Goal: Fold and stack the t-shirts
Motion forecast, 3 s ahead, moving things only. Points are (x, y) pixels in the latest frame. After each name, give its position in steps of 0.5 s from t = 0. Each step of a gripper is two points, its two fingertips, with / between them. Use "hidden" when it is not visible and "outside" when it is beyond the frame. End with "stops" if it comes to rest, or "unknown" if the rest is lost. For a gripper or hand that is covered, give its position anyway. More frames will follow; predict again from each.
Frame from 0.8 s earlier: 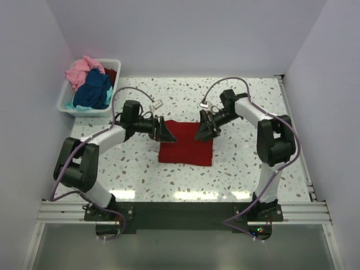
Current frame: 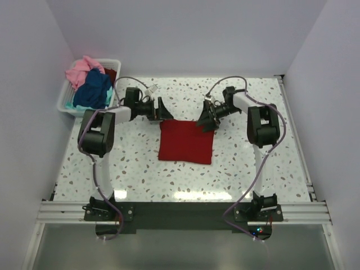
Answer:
folded red t-shirt: (186, 141) (186, 141) (166, 141) (124, 155) (97, 160) (86, 161) (86, 161)
robot's left gripper: (165, 118)/(173, 117) (184, 115)/(194, 129) (166, 132)/(173, 145) (113, 152)/(121, 165) (83, 153)/(90, 167) (85, 130)/(92, 145) (130, 89)/(144, 101)
robot's right gripper: (196, 125)/(201, 131) (215, 106)/(225, 105) (226, 117)/(238, 117) (228, 118)/(240, 116) (229, 120)/(241, 118) (229, 118)/(242, 116) (228, 114)/(241, 112)

